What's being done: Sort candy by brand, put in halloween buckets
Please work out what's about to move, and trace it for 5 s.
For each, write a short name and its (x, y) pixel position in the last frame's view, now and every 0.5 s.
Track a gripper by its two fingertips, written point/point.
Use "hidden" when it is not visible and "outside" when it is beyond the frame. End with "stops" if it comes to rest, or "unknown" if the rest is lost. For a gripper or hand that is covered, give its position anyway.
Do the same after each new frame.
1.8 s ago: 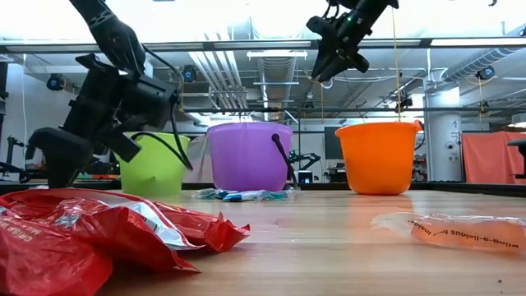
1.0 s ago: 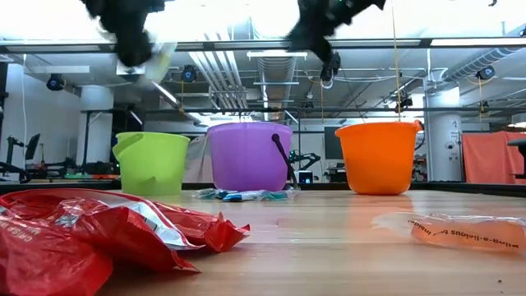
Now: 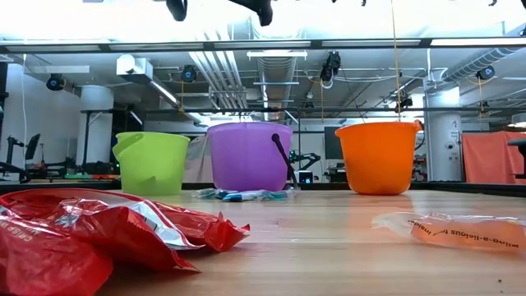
clear-wrapped yellow candy: hidden hidden (249, 81) (246, 111) hidden hidden hidden hidden hidden hidden hidden
red candy packet: hidden hidden hidden hidden hidden hidden hidden hidden hidden (89, 58) (165, 1)
robot's left gripper: outside outside (189, 11)/outside (169, 55)/(176, 43) (142, 80)/(151, 70) (52, 54)/(73, 42) outside outside outside (121, 46)/(121, 44) outside
robot's right gripper: outside outside (255, 95)/(255, 95) (251, 128)/(251, 129) (246, 124)/(250, 127) (243, 114)/(248, 118) (236, 93)/(242, 99) (229, 78)/(235, 86) (234, 83)/(240, 91) (229, 49)/(232, 62) outside/(203, 5)

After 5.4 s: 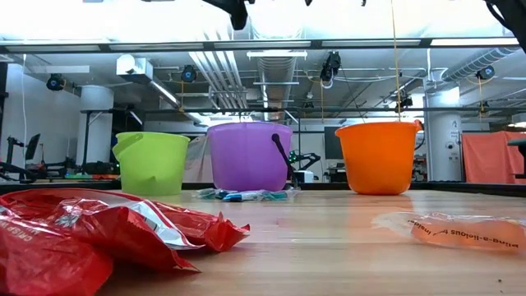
red candy packet: hidden (208, 1) (295, 61) (355, 107) (367, 120) hidden hidden hidden hidden hidden hidden
clear-wrapped teal candy: (278, 195) (278, 195) (278, 195) (278, 195) (278, 195) (278, 195) (278, 195) (278, 195) (281, 195) (269, 144) (252, 80)
robot's left gripper: outside outside outside (144, 14)/(151, 6) (145, 20)/(153, 12) (145, 29)/(152, 17) outside outside outside outside outside
robot's right gripper: outside outside (263, 73)/(263, 73) (357, 115)/(359, 115) (372, 130)/(377, 131) (321, 90)/(327, 100) (282, 95)/(281, 106) (290, 171)/(289, 170) (280, 192)/(280, 191) (283, 179)/(283, 179) (250, 73)/(250, 73)

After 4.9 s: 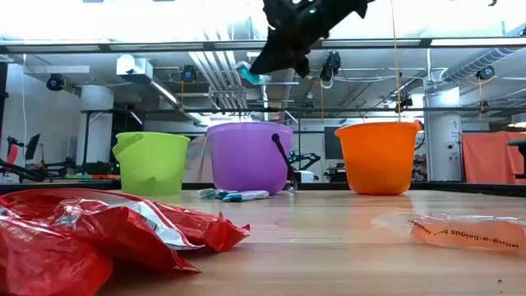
clear-wrapped teal candy: (251, 75) (253, 99) (254, 123) hidden hidden hidden hidden hidden hidden hidden hidden
red candy packet: (189, 226) (189, 226) (189, 226) (189, 226) (189, 226) (189, 226) (189, 226) (191, 217) (193, 210) (224, 124) (251, 36)
red and white candy packet: (100, 229) (100, 229) (100, 229) (100, 229) (100, 229) (100, 229) (100, 229) (151, 241) stops
robot's left gripper: outside (143, 7)/outside (141, 12)/(150, 2) (139, 17)/(149, 8) (127, 24)/(132, 8) (89, 17)/outside (141, 145)/(123, 118) (137, 220)/(120, 208) (146, 214)/(143, 212) (193, 128)/(193, 128) (244, 17)/(244, 17)
robot's right gripper: (253, 76)/(253, 76) (266, 103)/(266, 104) (259, 119)/(260, 119) (249, 120)/(251, 121) (255, 79)/(260, 88) (305, 11)/(308, 24) (349, 30)/(352, 49) (367, 52)/(371, 70) (355, 47)/(359, 66) (325, 35)/(325, 57) (278, 5)/(277, 31)

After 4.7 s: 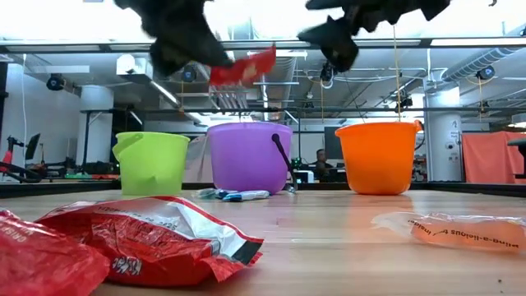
red candy packet: (243, 69) (256, 13) (260, 12) (261, 19) (331, 89) hidden hidden hidden hidden hidden hidden
red and white candy packet: (151, 241) (151, 241) (151, 241) (151, 241) (151, 241) (151, 241) (151, 241) (151, 241) (149, 242) (176, 136) hidden
robot's left gripper: (227, 66)/(227, 66) (248, 13)/(248, 13) (254, 16)/(254, 16) (254, 14)/(255, 12) (220, 49)/(225, 43) (202, 56)/(202, 46) (156, 57)/(139, 28) (167, 197)/(125, 177) (164, 216)/(145, 209) (172, 138)/(172, 138) outside
robot's right gripper: (304, 7)/(299, 35) outside/(262, 21) (253, 1)/(261, 23) (255, 13)/(256, 15) (353, 105)/(354, 105) (369, 130)/(377, 128) (346, 93)/(359, 95) (346, 98)/(357, 100) (355, 110)/(364, 111) (355, 108)/(365, 109) (307, 11)/(309, 28)

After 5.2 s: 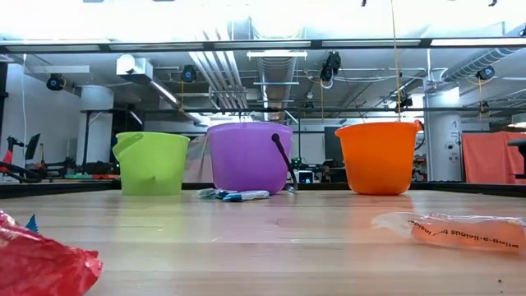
red and white candy packet: hidden (247, 186) (219, 198) (219, 198) (219, 198) (236, 143) (244, 48) (251, 6) (268, 10) (311, 45) (354, 79)
robot's left gripper: outside outside (183, 112)/(183, 112) (205, 169)/(199, 169) (212, 203)/(191, 208) (205, 188)/(204, 188) (242, 43)/(243, 41) (258, 13)/(259, 11) (278, 7)/(279, 6) (291, 8)/(294, 5) (229, 51)/(238, 46)
robot's right gripper: outside outside (322, 37)/(323, 60) (311, 30)/(314, 54) (310, 31)/(313, 55) (309, 33)/(313, 56) (285, 6)/(290, 27) outside/(283, 9) outside/(283, 9) outside/(280, 1) (329, 67)/(330, 68)

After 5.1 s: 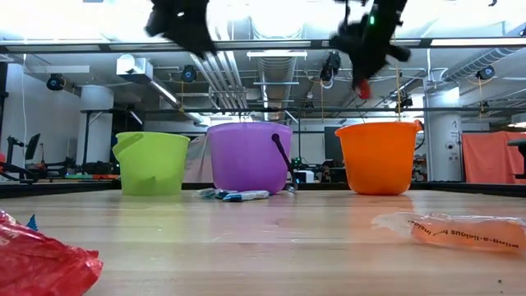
silver and blue candy bar: hidden hidden hidden hidden hidden hidden (328, 81) (252, 5) (231, 9) (210, 13) (198, 16)
robot's left gripper: (207, 58)/(215, 54) (177, 59)/(185, 54) (181, 56)/(187, 54) (185, 52)/(190, 52) (186, 51)/(192, 51) (188, 50)/(194, 49) (215, 1)/outside outside outside outside (193, 36)/(193, 36)
robot's right gripper: (351, 87)/(353, 88) (363, 101)/(376, 104) (513, 58)/outside outside outside (508, 194)/(506, 194) (313, 76)/(313, 77) outside outside outside (294, 80)/(301, 86)

